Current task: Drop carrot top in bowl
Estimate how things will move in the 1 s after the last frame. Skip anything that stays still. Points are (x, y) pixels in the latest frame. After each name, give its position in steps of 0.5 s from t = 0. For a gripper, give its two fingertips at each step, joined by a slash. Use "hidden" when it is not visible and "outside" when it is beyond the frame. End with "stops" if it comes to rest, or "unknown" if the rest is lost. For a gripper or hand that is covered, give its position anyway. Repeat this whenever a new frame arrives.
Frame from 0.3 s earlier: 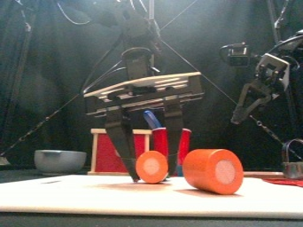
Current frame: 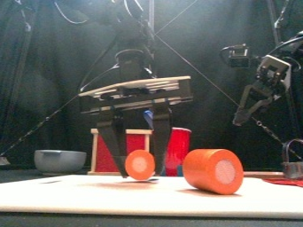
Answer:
orange toy carrot top with green leaves: (141, 165) (104, 109) (56, 111)
left gripper: (125, 177)/(158, 174) (87, 116)/(114, 113) (42, 118)/(60, 116)

